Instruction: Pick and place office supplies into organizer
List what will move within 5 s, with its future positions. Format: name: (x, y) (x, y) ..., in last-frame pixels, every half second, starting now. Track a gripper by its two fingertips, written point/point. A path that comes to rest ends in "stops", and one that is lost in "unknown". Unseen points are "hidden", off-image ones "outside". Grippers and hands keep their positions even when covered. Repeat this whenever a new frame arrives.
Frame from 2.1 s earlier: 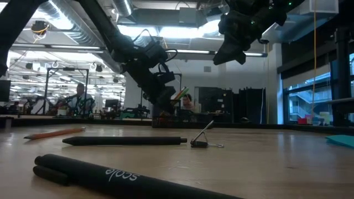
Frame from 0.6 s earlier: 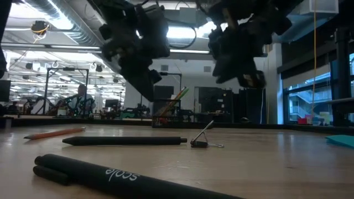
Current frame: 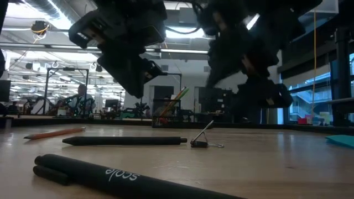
black binder clip: (203, 140) (203, 140) (203, 140) (203, 140) (201, 139) (194, 124) (187, 88) (179, 93) (173, 109) (175, 115) (178, 117)
robot's left gripper: (138, 96)/(133, 93) (127, 98)/(122, 95) (126, 98)/(121, 95) (126, 99)/(121, 96) (125, 99)/(120, 96) (124, 97)/(120, 95) (139, 85)/(137, 84) (147, 88)/(147, 87) stops
robot's right gripper: (212, 89)/(230, 113) (203, 102)/(224, 123) (199, 109)/(217, 129) (198, 117)/(213, 133) (203, 123)/(210, 131) (196, 117)/(197, 117) (189, 76)/(189, 76) (184, 89)/(184, 89) (173, 106)/(173, 106) (175, 110)/(175, 110) (180, 112)/(180, 112)

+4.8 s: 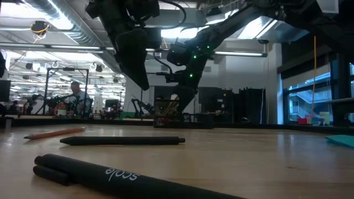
orange pencil: (55, 133) (55, 133) (55, 133) (55, 133) (55, 133) (55, 133) (56, 133) (65, 132) (101, 132) (138, 132) (140, 132)
robot's left gripper: (146, 89)/(147, 88) (146, 89)/(147, 88) (134, 93)/(135, 92) (72, 96)/(75, 96) (56, 115)/(63, 115) (61, 124)/(77, 124) (60, 138)/(68, 139) (66, 138)/(66, 138) (110, 134)/(110, 134) (137, 138)/(137, 138) (138, 133)/(138, 133)
robot's right gripper: (179, 112)/(180, 112) (179, 112)/(180, 112) (179, 111)/(181, 110) (180, 83)/(182, 83) (180, 81)/(181, 81) (181, 81)/(182, 81) (181, 82)/(182, 82) (183, 94)/(185, 96) (175, 95)/(178, 98) (191, 76)/(192, 80) (190, 75)/(192, 80)

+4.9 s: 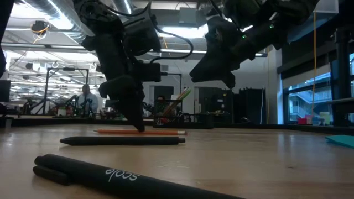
robot's left gripper: (139, 132)/(139, 133) (141, 120)/(140, 121) (100, 95)/(97, 94) (98, 111)/(94, 112) (94, 122)/(89, 122) (94, 134)/(89, 136) (91, 137)/(90, 138) stops
robot's right gripper: (190, 75)/(192, 80) (190, 75)/(192, 80) (190, 75)/(192, 80) (189, 73)/(191, 78) (189, 73)/(191, 78) (189, 74)/(191, 79) (189, 74)/(191, 79) (191, 76)/(193, 80) (192, 82)/(195, 89) (192, 84)/(201, 98) (188, 109)/(193, 116)

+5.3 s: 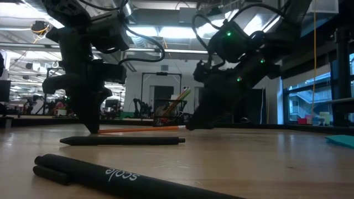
orange pencil: (140, 129) (140, 129) (140, 129) (140, 129) (160, 124) (175, 75) (180, 72) (184, 84) (182, 84) (179, 90) (175, 98)
robot's left gripper: (92, 138)/(92, 138) (92, 138)/(92, 138) (92, 138)/(92, 138) (93, 137)/(92, 138) (95, 117)/(92, 116) (110, 96)/(110, 95) (108, 104)/(108, 105) (105, 114)/(104, 115) (105, 120)/(104, 121) stops
robot's right gripper: (187, 127)/(189, 128) (179, 135)/(180, 134) (181, 136)/(181, 136) (182, 137)/(182, 137) (193, 126)/(193, 126) (206, 71)/(206, 71) (208, 53)/(208, 53) (201, 73)/(202, 73) (201, 73)/(200, 73) (196, 75)/(196, 75) (192, 85)/(191, 84)

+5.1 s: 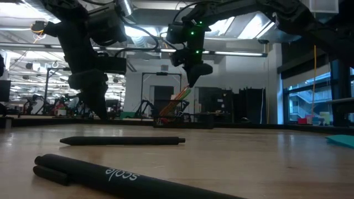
black click pen: (123, 141) (123, 141) (123, 141) (123, 141) (123, 141) (117, 140) (111, 139) (104, 138) (103, 139) (104, 139) (106, 139)
robot's left gripper: (106, 119)/(106, 120) (106, 119)/(106, 120) (106, 119)/(106, 120) (107, 119)/(106, 120) (112, 111)/(109, 110) (114, 95)/(107, 92) (94, 105)/(77, 98) (77, 144)/(60, 145) (67, 145)/(51, 147) (48, 150)/(38, 151) (42, 151)/(40, 151)
robot's right gripper: (191, 87)/(191, 86) (187, 87)/(187, 86) (187, 78)/(186, 75) (191, 29)/(190, 33) (183, 25)/(181, 32) (182, 61)/(183, 68) (195, 90)/(196, 95) (193, 87)/(193, 93) (189, 82)/(189, 88) (189, 82)/(189, 89) (194, 72)/(191, 82)

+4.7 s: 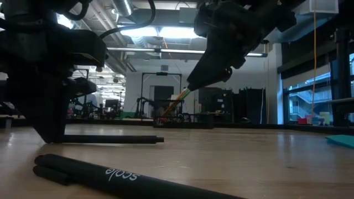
black click pen: (104, 139) (107, 139) (114, 139) (115, 139) (116, 139) (121, 133) (141, 101) (162, 69) (180, 43) (179, 69) (169, 88)
robot's left gripper: (43, 150)/(42, 151) (46, 153)/(44, 153) (51, 155)/(50, 155) (57, 154)/(56, 154) (60, 153)/(59, 153) (64, 152)/(63, 153) (80, 121)/(70, 118) (77, 119)/(69, 117) (86, 117)/(77, 117) (97, 118)/(92, 119) (95, 120)/(90, 121)
robot's right gripper: (190, 82)/(190, 88) (185, 77)/(183, 87) (171, 124)/(172, 128) (173, 130)/(174, 133) (162, 142)/(164, 144) (165, 145)/(165, 145) (171, 127)/(171, 128) (200, 71)/(199, 71) (194, 38)/(195, 37) (192, 58)/(191, 56) (183, 75)/(181, 73)

